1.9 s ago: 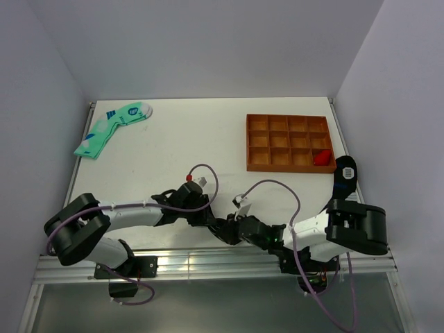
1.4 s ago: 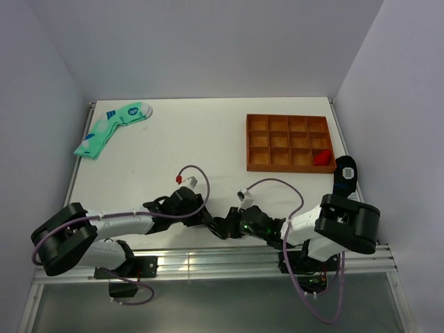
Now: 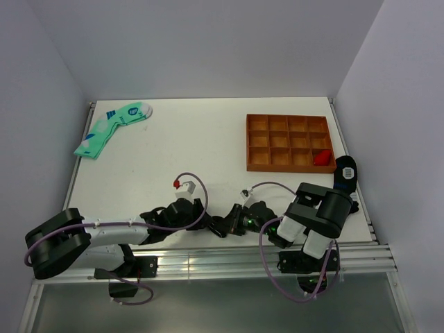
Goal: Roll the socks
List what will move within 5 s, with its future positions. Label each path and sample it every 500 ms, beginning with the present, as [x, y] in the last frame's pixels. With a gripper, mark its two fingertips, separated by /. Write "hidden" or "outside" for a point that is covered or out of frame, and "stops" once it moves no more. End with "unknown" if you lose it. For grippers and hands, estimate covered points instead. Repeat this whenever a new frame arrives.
robot's left gripper: [204, 219]/[212, 219] [205, 219]/[212, 218] [211, 217]/[214, 218] [211, 218]/[214, 218] [210, 219]/[213, 219] [210, 220]/[213, 220] [210, 221]/[213, 221] [210, 222]/[213, 223] stops
robot's right gripper: [216, 228]/[217, 229] [215, 229]/[216, 229] [215, 229]/[216, 229] [215, 228]/[216, 229] [216, 228]/[217, 228] [216, 227]/[220, 227] [229, 223]/[235, 222] [226, 230]/[232, 227] [216, 234]/[223, 230] [212, 238]/[219, 232] [212, 237]/[219, 233]

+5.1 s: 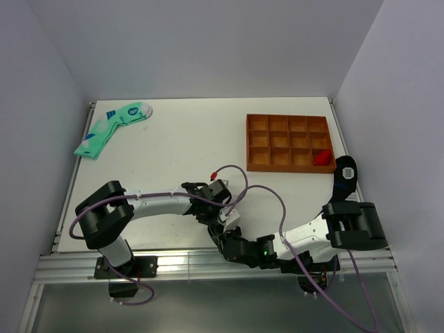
robot's left gripper: [212, 225]/[215, 226] [213, 225]/[216, 226] [206, 223]/[215, 223] [199, 220]/[209, 220] [198, 220]/[211, 219] [200, 221]/[212, 221] [205, 222]/[215, 221] [210, 221]/[214, 221] stops
robot's right gripper: [213, 237]/[218, 234] [217, 235]/[219, 234] [219, 233]/[220, 232] [217, 231]/[219, 231] [218, 231]/[219, 231] [219, 231]/[220, 231] [219, 231]/[220, 231] [218, 231]/[219, 231] [224, 227]/[229, 227] [231, 226]/[236, 224] [219, 232]/[225, 228]

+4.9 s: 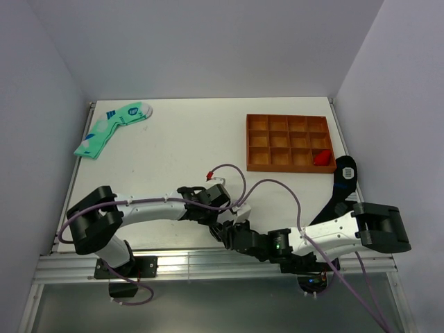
robot's left gripper: [212, 222]/[215, 223] [211, 222]/[215, 223] [212, 223]/[215, 223] [212, 223]/[215, 223] [213, 223]/[216, 223] [212, 220]/[217, 220] [207, 206]/[215, 205] [197, 195]/[204, 193] [194, 195]/[201, 194] [194, 197]/[201, 198] [195, 199]/[201, 200]
robot's right gripper: [218, 232]/[225, 228] [214, 235]/[222, 230] [211, 236]/[219, 230] [211, 235]/[220, 229] [213, 233]/[218, 230] [214, 233]/[219, 230] [219, 231]/[223, 229] [229, 221]/[234, 220] [251, 191]/[255, 191] [293, 157]/[298, 158] [302, 153]/[306, 153]

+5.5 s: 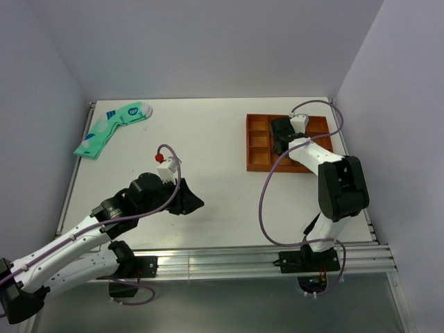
robot's left gripper: [197, 201]/[203, 202] [198, 202]/[204, 203] [199, 200]/[205, 202] [200, 200]/[206, 202] [202, 200]/[208, 202] [203, 199]/[210, 200] [204, 197]/[210, 198] [204, 198]/[211, 199] [205, 198]/[212, 199] [206, 198]/[213, 199] [204, 193]/[211, 194]
robot's right gripper: [300, 155]/[304, 155] [300, 159]/[304, 160] [299, 160]/[303, 161] [297, 159]/[301, 160] [296, 160]/[300, 161] [296, 160]/[299, 161] [295, 161]/[301, 162] [291, 162]/[300, 164] [291, 161]/[301, 164] [290, 157]/[303, 161] [291, 146]/[311, 153]

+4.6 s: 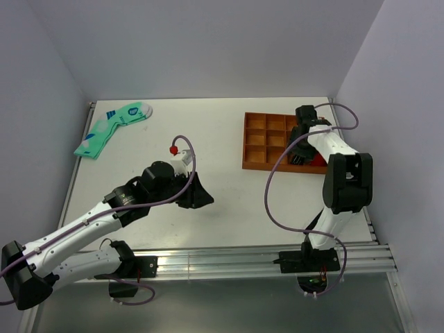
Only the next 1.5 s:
robot's left gripper: [206, 198]/[213, 199] [201, 191]/[208, 192] [175, 182]/[184, 182] [159, 181]/[168, 181]
robot's right gripper: [291, 156]/[304, 160] [291, 145]/[312, 153] [274, 159]/[296, 162] [249, 186]/[268, 184]

